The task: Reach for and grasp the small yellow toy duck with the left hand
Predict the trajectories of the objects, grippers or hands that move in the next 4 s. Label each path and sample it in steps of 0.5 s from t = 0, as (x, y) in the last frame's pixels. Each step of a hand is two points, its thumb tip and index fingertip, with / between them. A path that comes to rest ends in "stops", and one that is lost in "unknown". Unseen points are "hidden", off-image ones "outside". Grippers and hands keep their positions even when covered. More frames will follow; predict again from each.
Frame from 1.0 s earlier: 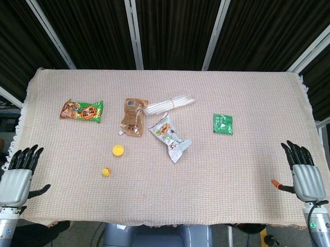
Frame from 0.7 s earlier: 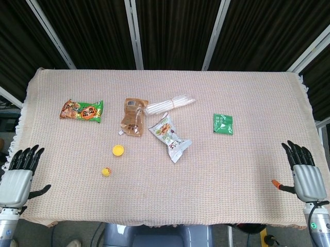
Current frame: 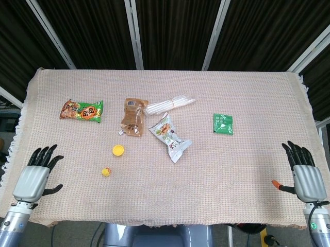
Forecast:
small yellow toy duck: (106, 172) (106, 172) (106, 172) (106, 172) (106, 170) (108, 158) (112, 151) (116, 150) (117, 150)
left robot hand: (62, 185)/(63, 157) (85, 180)/(88, 160) (98, 179)/(101, 163) (103, 178)/(106, 166) (105, 175)/(107, 165) (107, 163)/(108, 153) (111, 156)/(113, 146) (114, 154)/(116, 145) (115, 155)/(119, 140)

